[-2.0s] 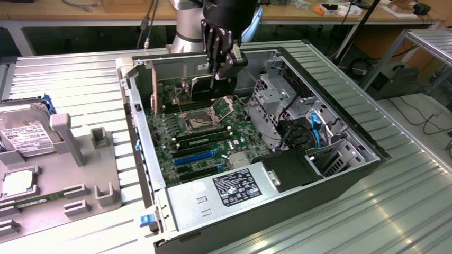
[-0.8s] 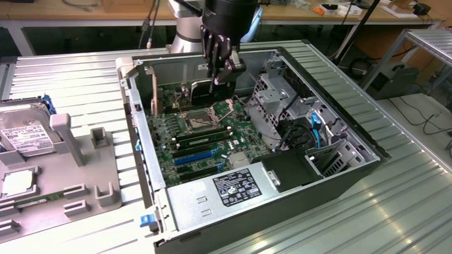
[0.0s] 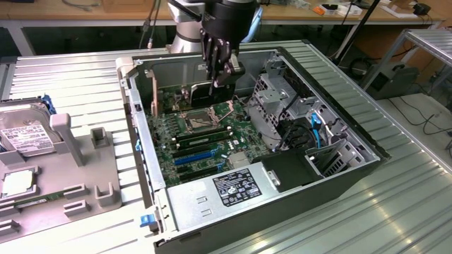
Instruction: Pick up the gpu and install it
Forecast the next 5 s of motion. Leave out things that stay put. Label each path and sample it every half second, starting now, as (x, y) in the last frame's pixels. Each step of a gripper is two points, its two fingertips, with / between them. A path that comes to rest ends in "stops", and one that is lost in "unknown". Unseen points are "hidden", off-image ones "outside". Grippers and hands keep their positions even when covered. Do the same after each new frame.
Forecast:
graphics card: (195, 97) (195, 99) (194, 100) (194, 101) (196, 102) (199, 103) (201, 104) (201, 105) (201, 106) stops
gripper: (210, 86)/(214, 92) (210, 87)/(213, 93) (210, 89)/(213, 95) (210, 91)/(213, 97) (213, 92)/(216, 98) (215, 92)/(218, 98) (216, 93)/(219, 98) (216, 94)/(219, 100) (215, 96)/(219, 102) stops

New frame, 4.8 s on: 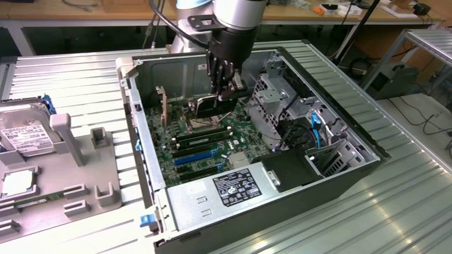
graphics card: (200, 109) (200, 111) (200, 113) (200, 114) (200, 116) (201, 118) (202, 124) (203, 131) (204, 136) (202, 140) (199, 143)
gripper: (215, 98)/(218, 104) (215, 101)/(218, 106) (214, 102)/(217, 108) (214, 104)/(217, 110) (214, 105)/(217, 111) (215, 108)/(218, 113) (218, 118)/(221, 124) (218, 123)/(221, 129) (218, 128)/(221, 134) (218, 131)/(221, 137) (214, 135)/(217, 141)

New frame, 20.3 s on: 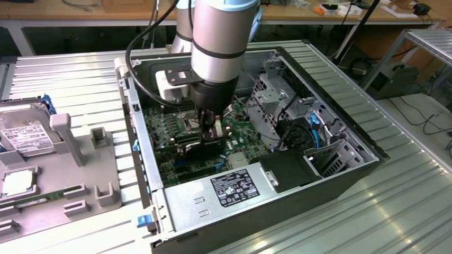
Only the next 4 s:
gripper: (204, 139)/(204, 140) (204, 139)/(204, 140) (204, 139)/(204, 140) (204, 140)/(204, 140) (203, 143)/(203, 143) (202, 143)/(203, 143) (200, 138)/(200, 138) (195, 138)/(195, 138) (186, 139)/(186, 139)

